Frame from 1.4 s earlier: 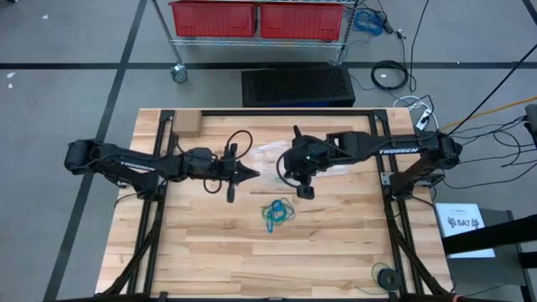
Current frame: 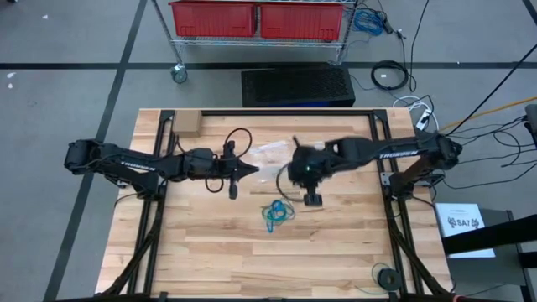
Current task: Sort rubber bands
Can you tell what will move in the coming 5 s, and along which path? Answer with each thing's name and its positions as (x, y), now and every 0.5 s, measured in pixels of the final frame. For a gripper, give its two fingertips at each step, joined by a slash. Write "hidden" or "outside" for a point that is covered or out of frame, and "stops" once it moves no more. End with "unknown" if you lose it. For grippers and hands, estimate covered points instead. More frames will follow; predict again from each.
clear zip bag with green bands: (276, 170) (273, 168) (271, 166) (268, 164) (268, 164) (268, 164) (269, 165) (269, 170) (269, 177) stops
green rubber band: (273, 213) (273, 213) (273, 213) (273, 213) (273, 213) (272, 215) (271, 215) (270, 203) (270, 186) (270, 181) (271, 180)
robot's left gripper: (259, 169)/(259, 169) (251, 159)/(251, 159) (247, 158)/(247, 158) (247, 159)/(247, 159) (247, 159)/(247, 159) (247, 160)/(247, 160) (247, 160)/(247, 160) (249, 166)/(249, 166) (249, 176)/(249, 176) stops
robot's right gripper: (294, 186)/(294, 186) (277, 212)/(277, 209) (271, 221)/(272, 215) (269, 219)/(269, 216) (268, 220)/(270, 215) (269, 219)/(270, 217) (268, 218)/(268, 218) (266, 209)/(266, 209) (269, 184)/(269, 184) (271, 179)/(271, 179) (272, 177)/(272, 177)

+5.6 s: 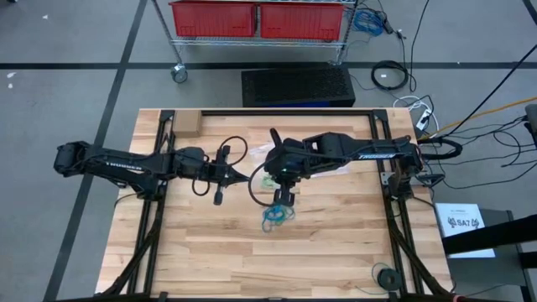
robot's right gripper: (273, 178)/(273, 178) (274, 183)/(274, 183) (273, 185)/(273, 185) (272, 179)/(272, 179) (267, 182)/(267, 182) (262, 179)/(262, 179) (259, 185)/(260, 178) (283, 184)/(283, 180) (287, 218)/(287, 218) (282, 229)/(282, 226) (280, 222)/(280, 217)

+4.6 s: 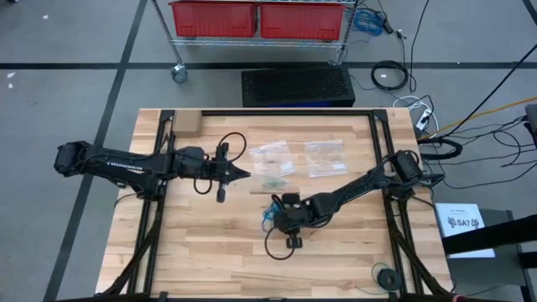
robot's right gripper: (281, 227)/(281, 223) (280, 221)/(279, 217) (280, 224)/(279, 219) (280, 222)/(280, 219) (280, 220)/(280, 220) (300, 204)/(300, 204) (315, 211)/(315, 203) (305, 209)/(305, 199) (304, 208)/(304, 207) (293, 210)/(293, 210) (293, 195)/(293, 195)

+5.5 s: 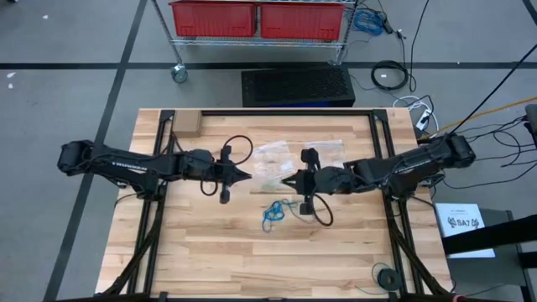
green rubber band: (281, 185) (279, 175) (278, 175) (278, 178) (279, 182) (275, 182) (268, 183) (266, 182) (266, 185) stops
robot's right gripper: (282, 181)/(282, 181) (281, 171)/(281, 171) (279, 170)/(279, 170) (280, 183)/(280, 183) (287, 176)/(287, 176) (277, 177)/(277, 177) (265, 176)/(265, 176) (264, 169)/(264, 169) (263, 176)/(263, 176) (261, 178)/(261, 172) (261, 180)/(263, 169)

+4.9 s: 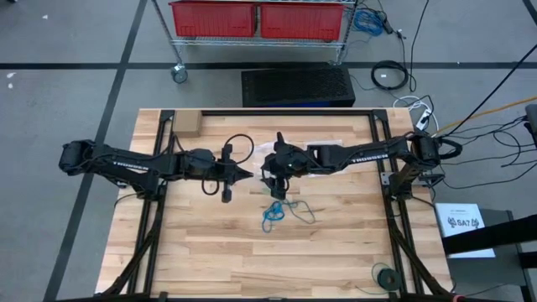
clear zip bag with green bands: (269, 172) (265, 171) (260, 171) (256, 170) (256, 170) (256, 170) (258, 172) (259, 173) (259, 173) (258, 172) (254, 168)
green rubber band: (268, 178) (262, 176) (257, 175) (253, 174) (253, 175) (253, 176) (254, 176) (256, 176) (256, 176) (255, 176) (250, 173)
green rubber band: (267, 188) (267, 188) (267, 189) (267, 189) (266, 189) (265, 198) (259, 187) (254, 178) (256, 178) (256, 177) (251, 172)
robot's left gripper: (253, 175)/(253, 175) (249, 168)/(249, 168) (240, 167)/(240, 167) (236, 166)/(236, 166) (235, 166)/(235, 166) (236, 166)/(236, 166) (238, 171)/(238, 171) stops
robot's right gripper: (260, 179)/(262, 169) (280, 182)/(281, 172) (285, 198)/(286, 191) (275, 198)/(277, 190) (266, 191)/(267, 188) (262, 199)/(262, 199) (257, 173)/(257, 173) (257, 171)/(257, 171) (256, 172)/(256, 172) (254, 179)/(257, 168) (257, 181)/(259, 169)

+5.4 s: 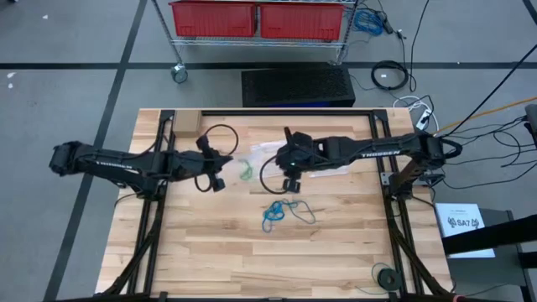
clear zip bag with green bands: (250, 164) (246, 175) (242, 185) (241, 187) (234, 192) (232, 195) (230, 216) (230, 221) (233, 227) (236, 231) (238, 232)
green rubber band: (246, 170) (241, 174) (235, 177) (233, 176) (235, 182) (238, 186) (232, 210) (230, 216) (227, 218) stops
green rubber band: (246, 168) (241, 172) (237, 176) (235, 175) (242, 183) (244, 187) (235, 210) (232, 216) (230, 218) (232, 220) (234, 221)
robot's left gripper: (232, 158)/(232, 158) (227, 168)/(227, 168) (239, 205)/(239, 206) (242, 205)/(242, 215) (239, 180)/(239, 181) (231, 172)/(231, 172) (223, 197)/(223, 197) (233, 185)/(233, 185) (233, 183)/(233, 183) (234, 187)/(234, 187) (235, 190)/(235, 195)
robot's right gripper: (282, 168)/(283, 161) (285, 182)/(285, 182) (281, 201)/(281, 201) (280, 207)/(280, 207) (267, 193)/(267, 193) (262, 205)/(262, 205) (261, 205)/(261, 205) (253, 205)/(256, 201) (244, 204)/(245, 203) (243, 199)/(243, 199) (254, 205)/(256, 201)

